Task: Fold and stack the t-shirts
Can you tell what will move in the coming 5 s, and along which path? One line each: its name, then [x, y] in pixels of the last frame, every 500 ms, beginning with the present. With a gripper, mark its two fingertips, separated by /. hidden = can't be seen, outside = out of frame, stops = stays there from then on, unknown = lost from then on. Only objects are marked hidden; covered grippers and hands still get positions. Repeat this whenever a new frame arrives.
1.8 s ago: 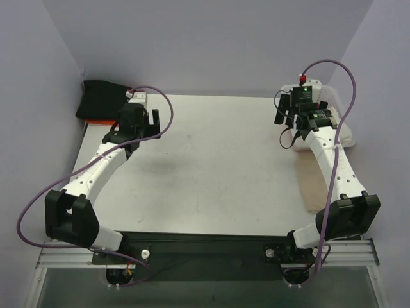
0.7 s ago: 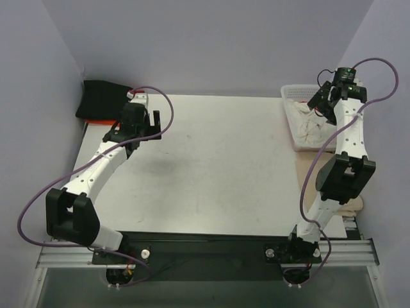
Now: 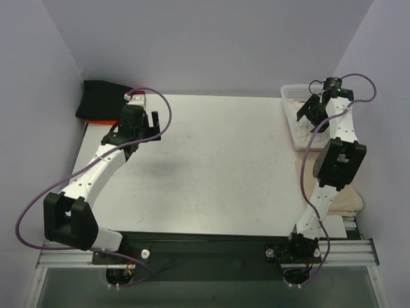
white t-shirt: [317, 124] [317, 124] [309, 116] [302, 108] [275, 109] [216, 128] [217, 152] [238, 167] stops
robot's left gripper: [136, 133]/[157, 132] [136, 133]/[157, 132] [136, 133]/[157, 132] [136, 133]/[157, 132] [137, 133]/[157, 132] [135, 132]/[156, 130] [130, 137]/[152, 134] [146, 150]/[165, 148] [175, 160]/[188, 154] [190, 160]/[198, 151] [195, 162]/[200, 155]
robot's right gripper: [299, 121]/[312, 131] [298, 124]/[309, 133] [302, 132]/[303, 133] [301, 104]/[302, 105] [288, 71]/[290, 71] [239, 74]/[241, 73] [266, 117]/[268, 117] [263, 131]/[265, 131] [259, 134]/[261, 134] stops

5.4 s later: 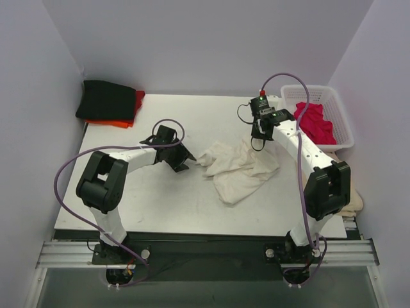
white t-shirt: [238, 167] [238, 167] [230, 164] [219, 147] [210, 123] [200, 118] [200, 136] [201, 153] [206, 162] [201, 159] [199, 159]
robot's left gripper: [189, 167]/[196, 159] [196, 166]/[199, 162] [192, 159]/[192, 159] [166, 116]/[166, 116] [137, 84]/[137, 84] [106, 53]/[106, 53] [95, 39]/[95, 39] [131, 99]/[131, 99] [140, 109]/[140, 109] [146, 104]/[146, 104] [153, 88]/[153, 88]
robot's right gripper: [260, 136]/[261, 136] [260, 138]/[262, 138] [264, 136]/[265, 137] [282, 123]/[283, 123] [287, 113]/[289, 113] [293, 107]/[295, 108] [262, 143]/[264, 143] [272, 165]/[274, 165] [266, 148]/[280, 151] [213, 144]/[221, 141] [191, 148]/[199, 144]

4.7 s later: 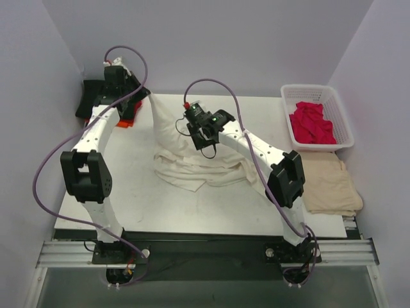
white t-shirt: [199, 158] [199, 159] [199, 160] [199, 160] [199, 160] [199, 158] [200, 151] [201, 140] [197, 111] [189, 108] [184, 119]
robot's left gripper: [149, 92]/[149, 92] [155, 88]/[155, 88] [156, 94]/[156, 94] [155, 95]/[155, 95] [155, 98]/[155, 98] [152, 100]/[152, 100] [150, 98]/[150, 98] [136, 80]/[136, 80] [94, 40]/[94, 40] [72, 25]/[72, 25] [62, 18]/[62, 18]
robot's right gripper: [201, 146]/[209, 143] [185, 154]/[193, 149] [181, 157]/[189, 153] [182, 158]/[190, 154] [182, 161]/[188, 158] [189, 159]/[191, 159] [211, 130]/[212, 129] [266, 99]/[269, 99] [311, 74]/[314, 74] [313, 85]/[316, 85] [318, 77]/[321, 77]

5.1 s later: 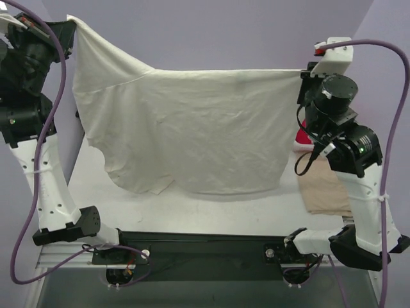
white t-shirt: [183, 123] [200, 147] [197, 168] [197, 170] [197, 170] [197, 170] [197, 170] [197, 170] [198, 168] [203, 161] [209, 153]
robot's left gripper: [72, 21]/[72, 21] [136, 82]/[136, 82] [164, 144]/[164, 144] [155, 178]/[159, 177] [150, 188]/[162, 184] [157, 198]/[166, 195] [162, 195]/[168, 193] [156, 195]/[163, 193] [160, 196]/[164, 194] [163, 194]/[163, 194] [151, 136]/[151, 136]
robot's right gripper: [312, 75]/[315, 75] [285, 116]/[287, 117] [276, 156]/[278, 157] [275, 163]/[277, 163] [274, 164]/[276, 164] [274, 164]/[276, 164] [275, 163]/[277, 163] [275, 163]/[277, 163] [275, 163]/[277, 164] [276, 163]/[278, 163] [283, 133]/[285, 134]

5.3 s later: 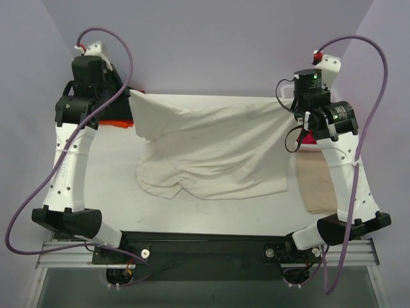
white t-shirt: [212, 148] [204, 131] [198, 111] [191, 103] [184, 142] [198, 122] [203, 85] [194, 113] [192, 145] [203, 162] [208, 169]
robot's left gripper: [128, 90]/[128, 90] [105, 51]/[105, 51] [90, 17]/[90, 17] [41, 19]/[41, 19] [42, 7]/[42, 7] [96, 15]/[96, 15] outside outside [116, 24]/[116, 24] [166, 95]/[166, 95] [170, 84]/[170, 84]
robot's right gripper: [305, 103]/[307, 104] [318, 96]/[320, 97] [311, 80]/[314, 81] [350, 106]/[353, 107] [336, 93]/[339, 94] [299, 81]/[302, 81] [332, 85]/[335, 85] [366, 88]/[370, 88] [298, 93]/[301, 94] [272, 114]/[274, 115] [275, 109]/[276, 110]

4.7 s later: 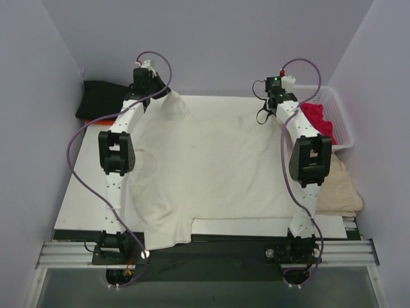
white t-shirt: [208, 169] [208, 168] [208, 168] [208, 169] [208, 171] [209, 176] [209, 181] stops
robot's left gripper: [170, 89]/[170, 89] [170, 84]/[170, 84] [162, 89]/[162, 89] [157, 89]/[157, 89] [155, 98]/[155, 98] [151, 106]/[151, 106] [150, 130]/[150, 130] [146, 146]/[152, 144] [143, 156]/[156, 152] [153, 143]/[163, 139] [160, 142]/[169, 138]
robot's right gripper: [272, 109]/[274, 110] [278, 110]/[279, 111] [281, 114]/[283, 115] [282, 124]/[283, 125] [291, 125]/[292, 126] [290, 136]/[292, 137] [289, 149]/[291, 150] [287, 160]/[291, 162] [281, 159]/[290, 163] [265, 146]/[274, 150] [260, 146]/[269, 149]

